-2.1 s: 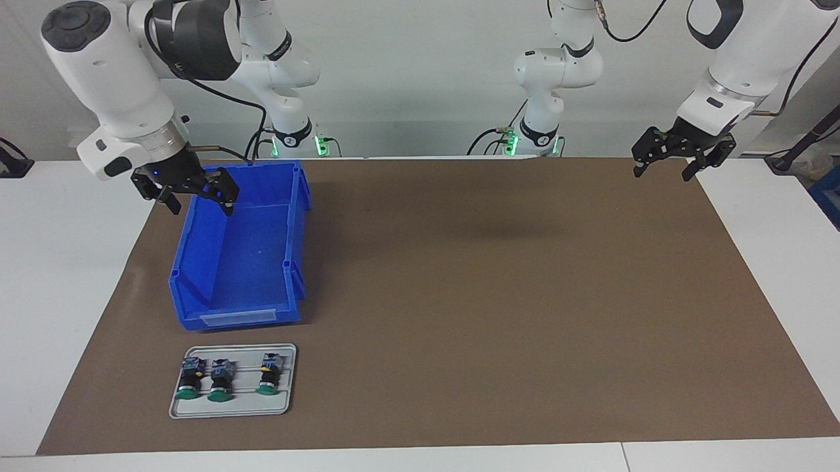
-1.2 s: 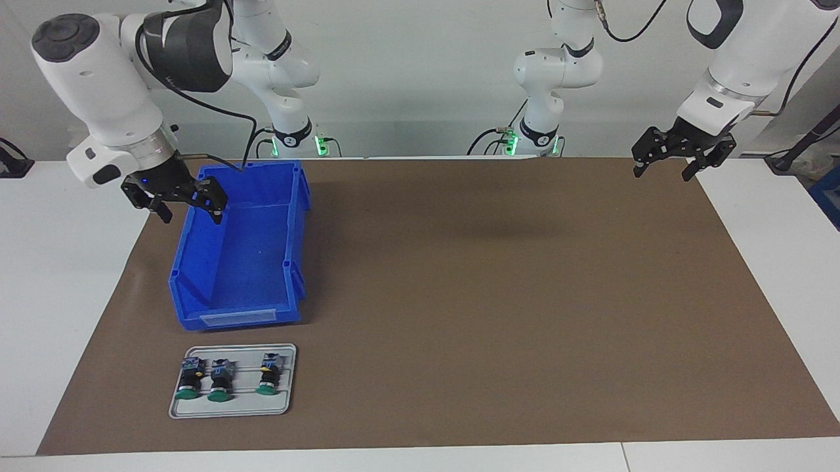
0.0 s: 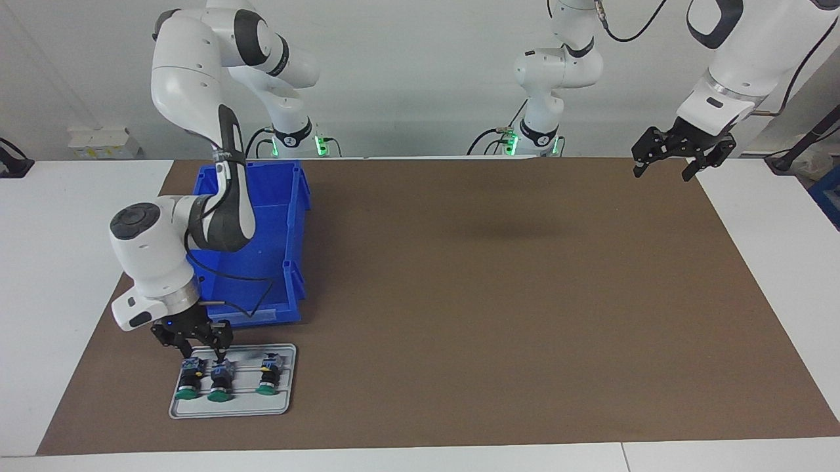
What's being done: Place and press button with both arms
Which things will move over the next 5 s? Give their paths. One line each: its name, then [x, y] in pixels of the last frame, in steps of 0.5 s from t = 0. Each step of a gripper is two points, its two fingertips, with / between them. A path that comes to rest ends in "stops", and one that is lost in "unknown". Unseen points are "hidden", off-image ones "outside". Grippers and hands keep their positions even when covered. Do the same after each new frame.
green-capped push button: [220, 380] [220, 380] [220, 380] [219, 378] [218, 368] [255, 348] [345, 311] [389, 306] [434, 301] [453, 286] [468, 275]
robot's right gripper: [192, 361]/[223, 363] [202, 370]/[233, 371] [205, 373]/[231, 373] [215, 371]/[229, 371] [213, 356]/[229, 355] [279, 317]/[294, 318] [374, 287]/[388, 292] [431, 284]/[440, 293] [442, 294]/[448, 304] [464, 273]/[470, 283] [475, 268]/[480, 277]

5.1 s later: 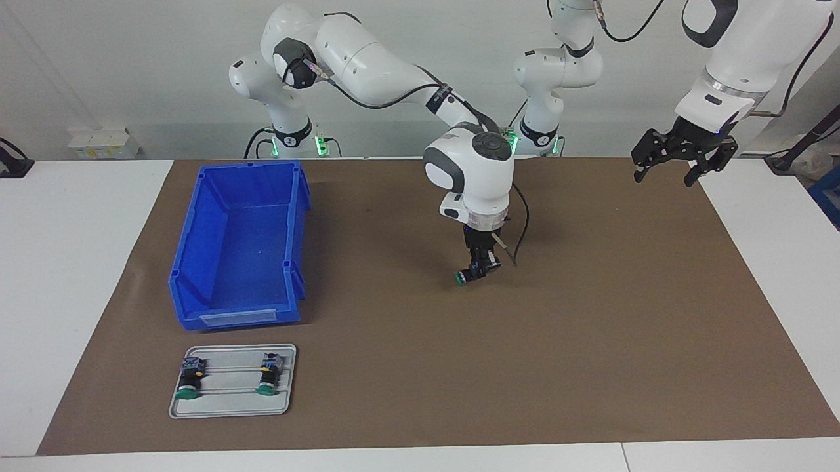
green-capped push button: [470, 274] [467, 281] [465, 285] [466, 285] [466, 285] [467, 287] [467, 289] stops
robot's left gripper: [642, 178]/[690, 183] [637, 175]/[686, 187] [615, 176]/[660, 199] [558, 213]/[592, 242] [501, 258]/[526, 287] [466, 282]/[486, 310] [452, 280]/[471, 308] [451, 281]/[470, 305] [449, 284]/[475, 303] [453, 289]/[473, 299] [459, 292]/[471, 298]
robot's right gripper: [475, 268]/[480, 278] [467, 262]/[479, 285] [444, 266]/[456, 289] [355, 256]/[374, 278] [277, 228]/[305, 244] [214, 191]/[247, 198] [209, 176]/[241, 181] [192, 182]/[235, 186] stops

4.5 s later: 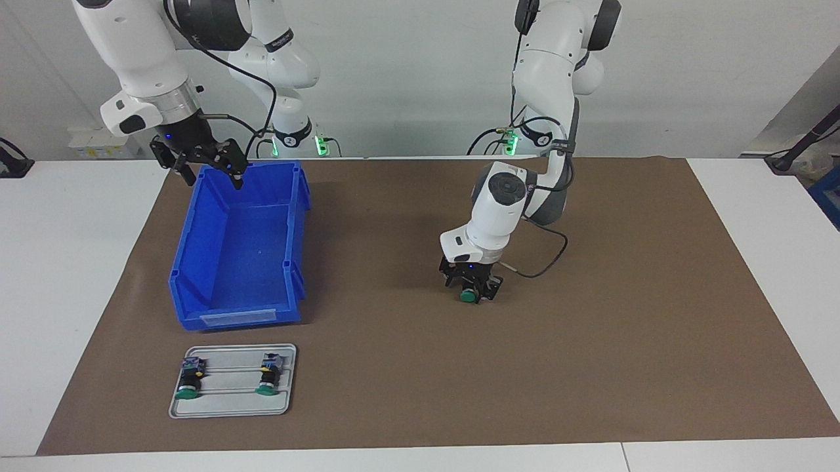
green-capped push button: [470, 291] [473, 288] [476, 286] [468, 282] [480, 281] [492, 282] [497, 281] stops
robot's left gripper: [452, 289]/[474, 299] [459, 292]/[471, 298] [470, 287]/[481, 295] [454, 282]/[463, 293] [470, 282]/[478, 294] [487, 282]/[496, 293] [487, 276]/[496, 285] [487, 269]/[505, 287] [493, 265]/[518, 290] [519, 258]/[540, 286] [533, 248]/[552, 281]

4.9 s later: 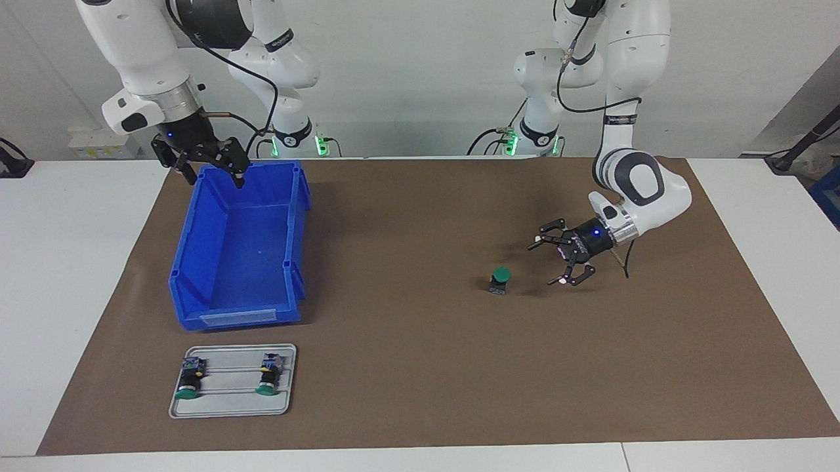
robot's left gripper: [530, 251]/[549, 284] [543, 236]/[565, 267] [533, 247]/[544, 255] [528, 257]/[528, 257] [500, 275]/[500, 275] [502, 275]/[502, 275] [518, 253]/[528, 257] [543, 235]/[581, 245] [589, 226]/[632, 232] [638, 194]/[684, 197] [646, 185]/[693, 187]
robot's right gripper: [195, 181]/[239, 185] [201, 181]/[245, 184] [202, 167]/[247, 169] [201, 166]/[246, 165] [198, 164]/[244, 164] [192, 166]/[237, 166] [191, 167]/[235, 167] [193, 166]/[239, 168] [239, 168]/[284, 170] [349, 185]/[387, 189] [440, 242]/[470, 246]

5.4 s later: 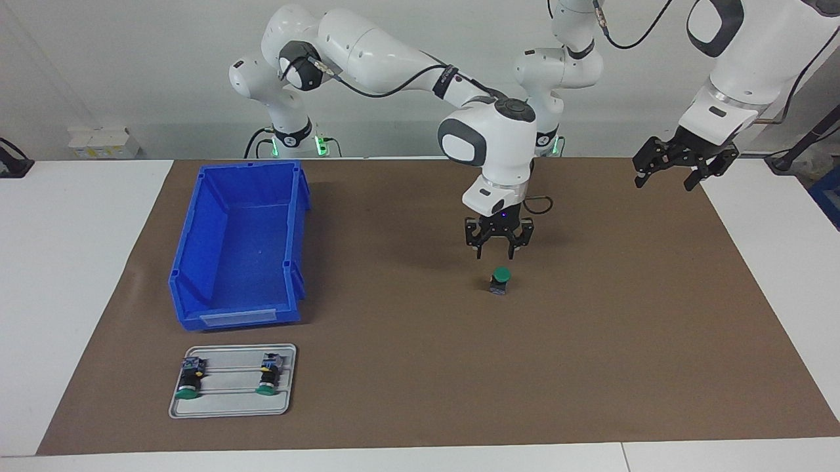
green-capped push button: [500, 281] [500, 281] [500, 281] [500, 281] [500, 281] [501, 281] [502, 280] [485, 294] [401, 301] [275, 271] [244, 253]
robot's right gripper: [478, 257]/[507, 258] [483, 272]/[516, 267] [484, 278]/[517, 272] [488, 277]/[517, 272] [488, 279]/[516, 275] [493, 279]/[512, 277] [496, 279]/[510, 277] [481, 292]/[496, 291] [396, 301]/[413, 301] [256, 264]/[277, 266] [209, 243]/[227, 244]

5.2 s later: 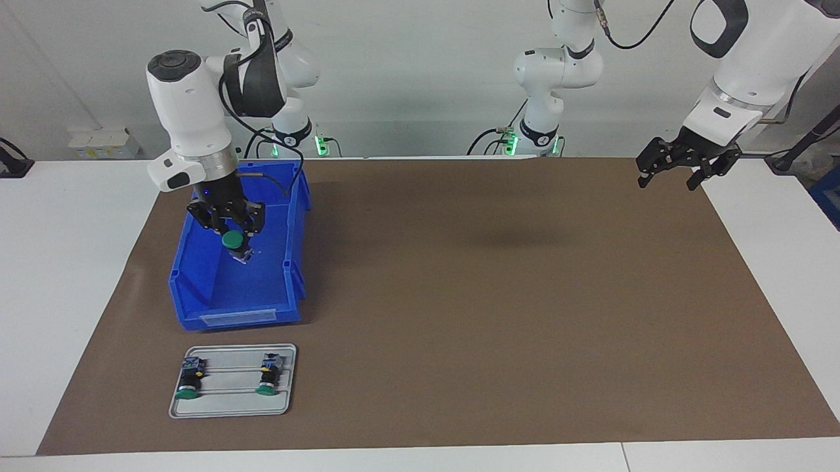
green-capped push button: [236, 245] [233, 257] [236, 268] [241, 272] [244, 274] stops
robot's right gripper: [228, 242]/[245, 244] [226, 255]/[241, 258] [234, 264]/[246, 269] [235, 270]/[250, 271] [237, 273]/[252, 272] [242, 274]/[257, 273] [233, 273]/[266, 270] [216, 243]/[254, 240] [189, 200]/[233, 195] [169, 197]/[214, 194] [174, 197]/[221, 195]

